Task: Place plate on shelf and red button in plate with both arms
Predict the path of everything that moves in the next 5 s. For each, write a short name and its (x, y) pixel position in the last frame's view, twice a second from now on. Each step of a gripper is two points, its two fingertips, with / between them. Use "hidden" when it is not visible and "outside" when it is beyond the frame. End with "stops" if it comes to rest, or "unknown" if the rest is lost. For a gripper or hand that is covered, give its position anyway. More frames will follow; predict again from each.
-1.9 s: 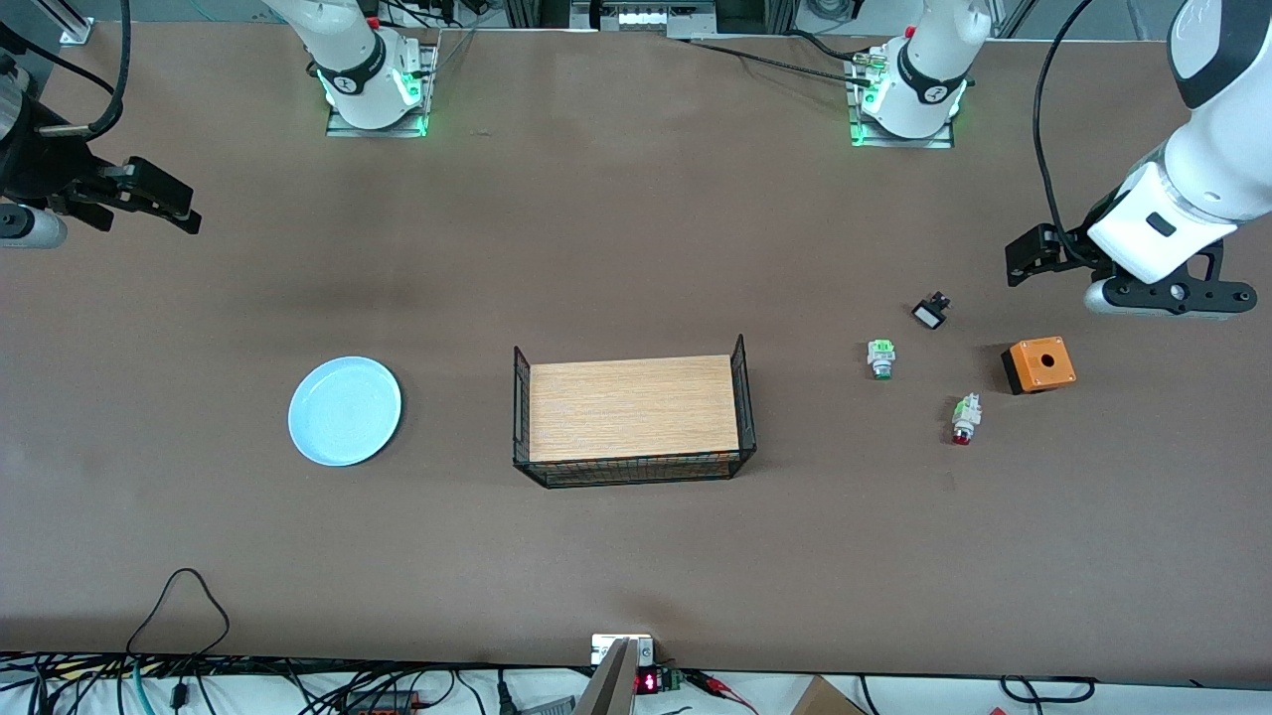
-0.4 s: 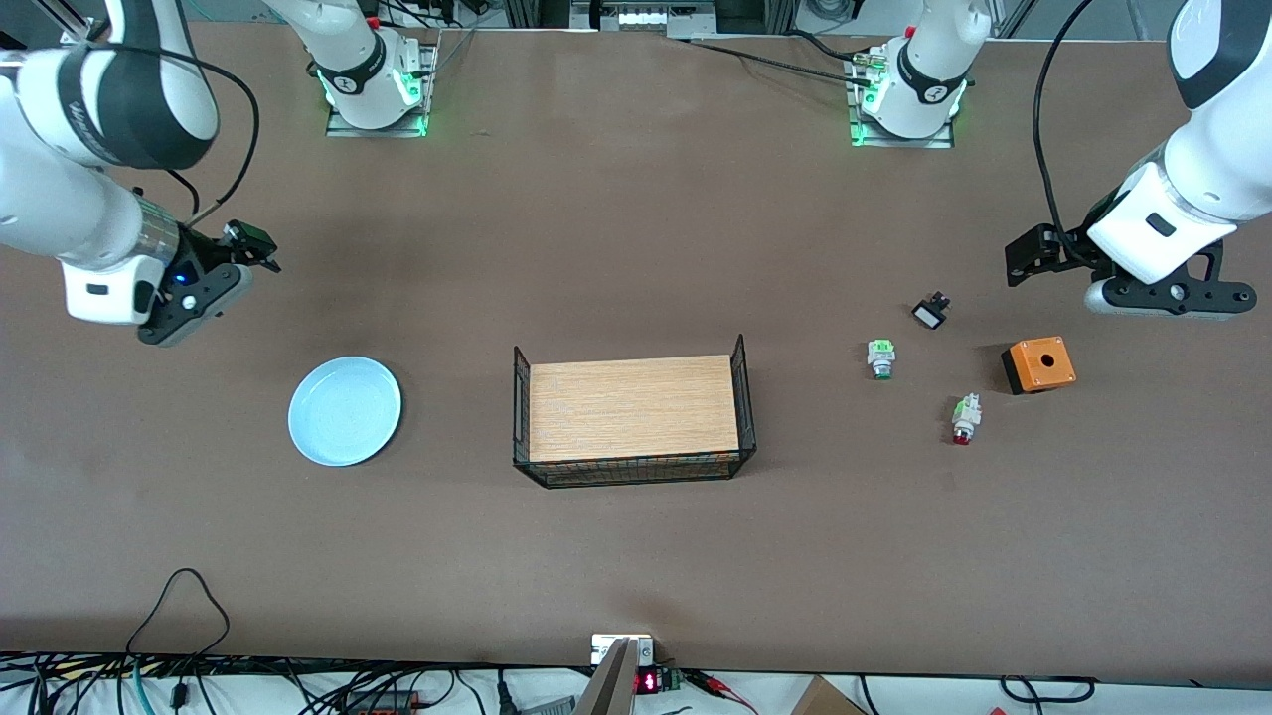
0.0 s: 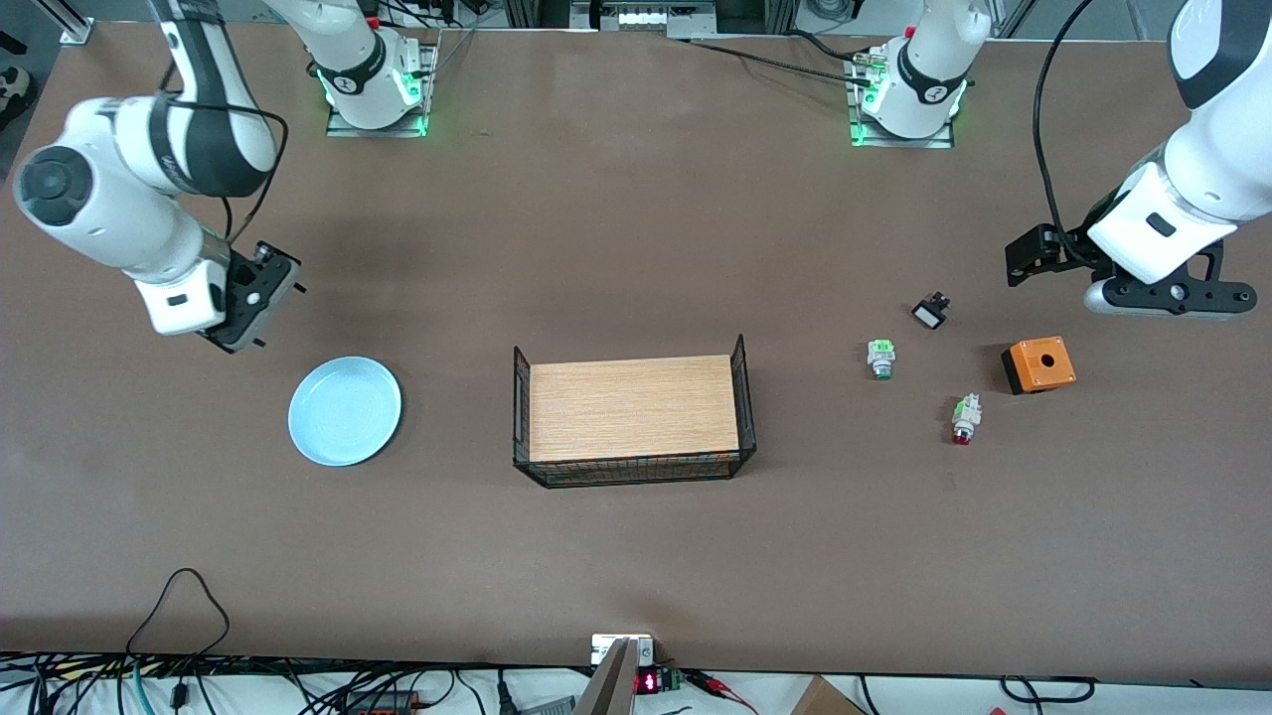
light blue plate: (344, 411) (344, 411) (344, 411) (344, 411) (343, 412) (340, 424) (336, 442) (360, 455) (428, 441) (501, 417) (552, 400)
robot's right gripper: (258, 340)/(295, 291) (302, 361)/(325, 311) (330, 380)/(351, 333) (349, 385)/(368, 343) (361, 374)/(365, 364) (356, 377)/(357, 375) (349, 388)/(349, 386) (353, 398)/(353, 396) (427, 381)/(428, 379) (543, 325)/(543, 323) (606, 302)/(606, 300)

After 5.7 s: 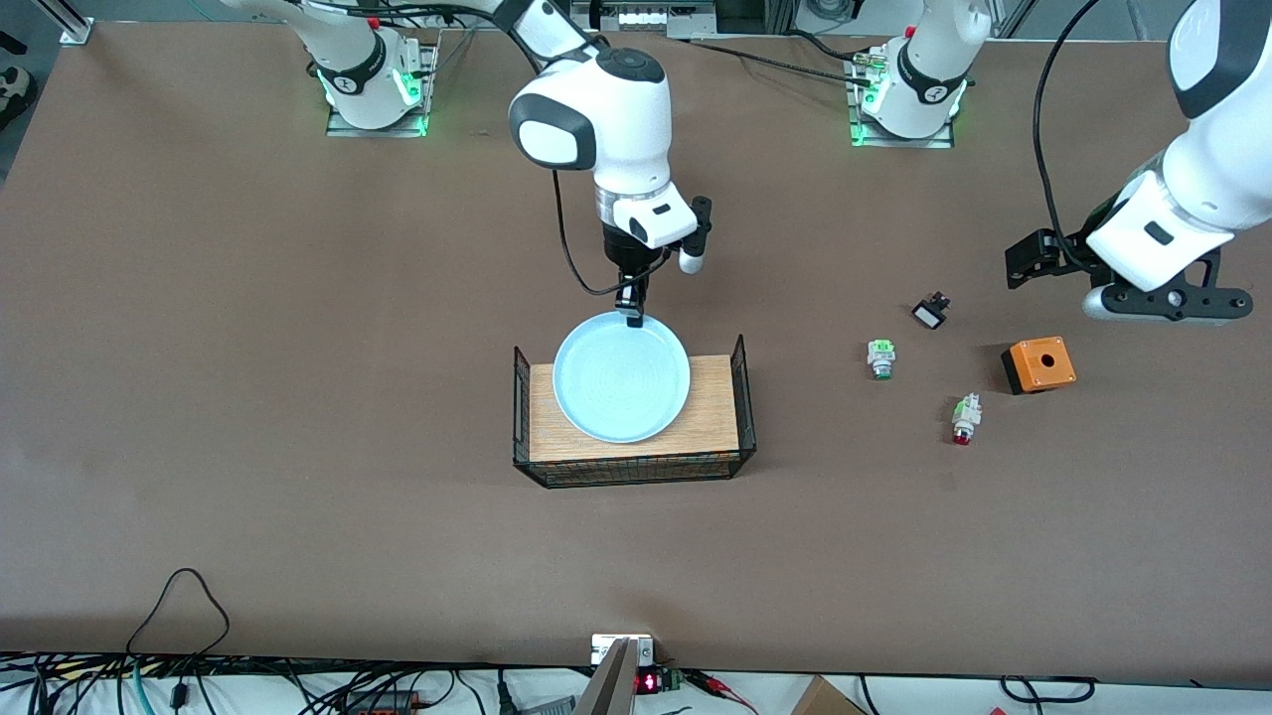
red button with white body: (966, 417) (966, 417) (966, 417) (966, 417) (966, 417) (971, 416) (938, 387) (777, 338) (712, 370) (647, 402) (636, 407)
robot's left gripper: (1011, 281)/(1088, 285) (970, 342)/(1035, 348) (956, 395)/(1012, 411) (941, 405)/(992, 422) (952, 410)/(979, 419) (966, 404)/(985, 412) (936, 367)/(958, 379) (765, 313)/(789, 323) (636, 341)/(659, 348) (628, 394)/(650, 400) (623, 372)/(678, 386)
robot's right gripper: (635, 326)/(635, 324) (639, 338)/(641, 330) (622, 340)/(638, 304) (531, 334)/(572, 290) (396, 330)/(462, 289) (250, 326)/(330, 299) (138, 293)/(221, 288) (111, 243)/(190, 248) (133, 214)/(210, 218) (128, 214)/(205, 218) (105, 215)/(183, 218)

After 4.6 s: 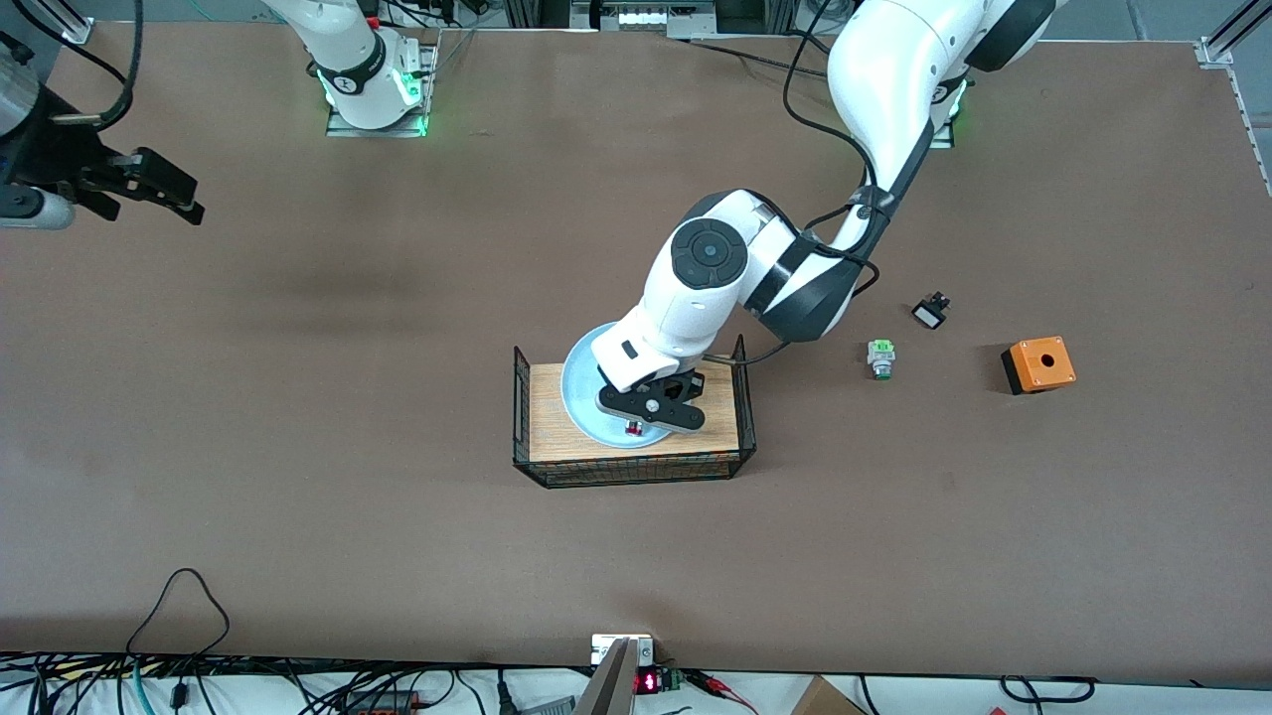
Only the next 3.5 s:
robot's left gripper: (627, 395)/(650, 400) (627, 361)/(689, 376) (742, 310)/(816, 317) (838, 283)/(916, 296) (956, 281)/(1037, 302) (1015, 262)/(1097, 278) (1041, 263)/(1123, 275) (1039, 263)/(1121, 275)

